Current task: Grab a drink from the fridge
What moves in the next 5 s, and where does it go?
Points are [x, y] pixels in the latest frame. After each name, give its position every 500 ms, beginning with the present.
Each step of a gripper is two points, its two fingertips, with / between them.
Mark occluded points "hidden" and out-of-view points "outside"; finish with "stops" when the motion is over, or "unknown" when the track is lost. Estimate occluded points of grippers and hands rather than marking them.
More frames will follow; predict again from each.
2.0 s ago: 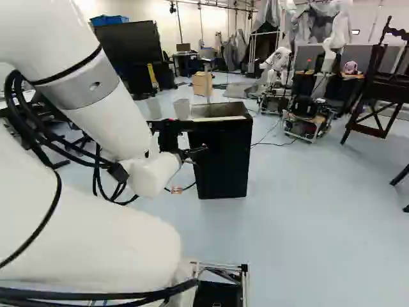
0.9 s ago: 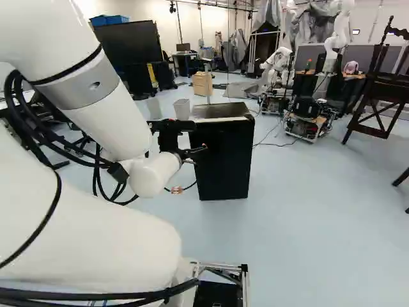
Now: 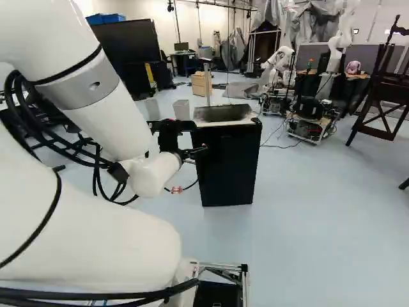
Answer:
black mini fridge door: [227, 165] [230, 169] [231, 171] stops
black gripper with orange fingertips: [204, 145]/[171, 143] [204, 145]/[171, 143] [204, 145]/[171, 143] [204, 145]/[171, 143] [203, 145]/[170, 142] [200, 140]/[167, 137] [196, 136]/[164, 132] [194, 132]/[162, 128] [192, 135]/[164, 128] [191, 141]/[167, 132] [194, 146]/[172, 136]

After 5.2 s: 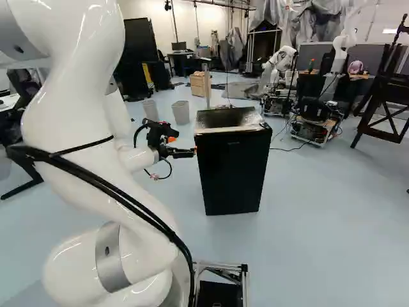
black mini fridge door: [233, 172] [233, 172] [233, 172] [233, 172] [233, 172] [233, 172] [233, 172] [233, 172] [233, 172] [234, 176] [236, 182]
black gripper with orange fingertips: [196, 148]/[175, 138] [200, 150]/[181, 141] [200, 151]/[183, 141] [200, 149]/[184, 138] [202, 147]/[186, 136] [204, 147]/[189, 136] [207, 147]/[192, 136] [209, 147]/[194, 136] [212, 148]/[196, 136] [215, 151]/[199, 139] [219, 156]/[203, 144]

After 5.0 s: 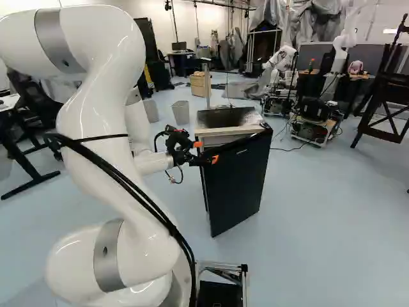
black mini fridge door: [236, 182] [236, 182] [236, 183] [240, 187] [243, 190] [247, 193] [251, 195] [257, 197] [266, 199] [275, 199] [281, 199]
black gripper with orange fingertips: [219, 156]/[203, 144] [222, 162]/[204, 149] [226, 168]/[205, 154] [231, 175]/[212, 160] [240, 182]/[220, 164] [250, 188]/[232, 167] [261, 193]/[245, 169] [273, 197]/[258, 171] [287, 202]/[273, 173] [302, 205]/[289, 174] [311, 205]/[298, 174]

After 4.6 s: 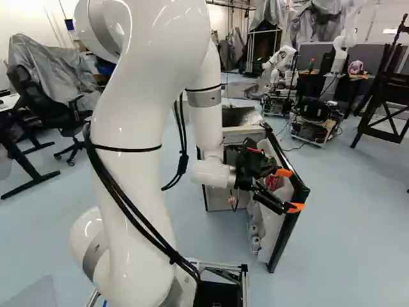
black mini fridge door: [277, 199] [282, 198] [287, 198] stops
black gripper with orange fingertips: [305, 205]/[293, 174] [313, 206]/[300, 174] [321, 206]/[307, 173] [318, 203]/[302, 172] [298, 195]/[277, 169] [278, 186]/[253, 166] [263, 175]/[235, 163] [252, 164]/[220, 157] [248, 159]/[215, 156] [247, 161]/[215, 157] [246, 164]/[216, 161]

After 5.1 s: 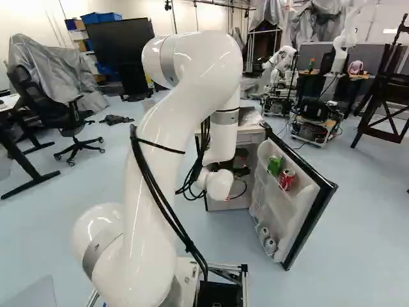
black gripper with orange fingertips: [246, 165]/[216, 162] [245, 168]/[217, 164] [245, 168]/[218, 165] [245, 168]/[219, 165] [244, 168]/[220, 165] [243, 166]/[220, 163] [243, 163]/[220, 161] [243, 161]/[221, 158] [245, 160]/[223, 157] stops

